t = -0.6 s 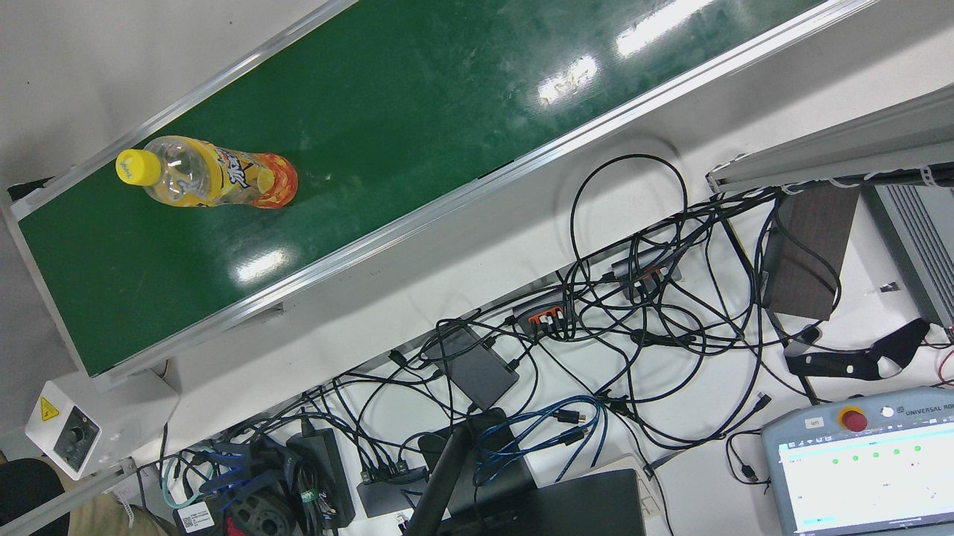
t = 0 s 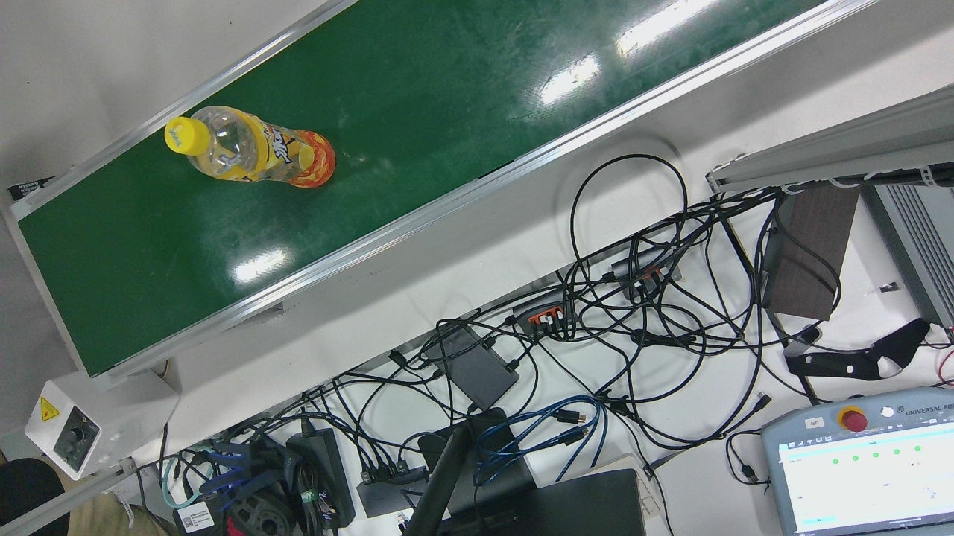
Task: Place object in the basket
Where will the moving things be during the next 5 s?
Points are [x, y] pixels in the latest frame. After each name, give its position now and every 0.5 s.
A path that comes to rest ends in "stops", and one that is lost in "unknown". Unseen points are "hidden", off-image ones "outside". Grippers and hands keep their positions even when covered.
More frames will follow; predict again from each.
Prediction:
iced tea bottle with yellow cap: [250, 149] [291, 124] [332, 99] [364, 80] [394, 63] [436, 44] [480, 24] [523, 5] hidden hidden hidden

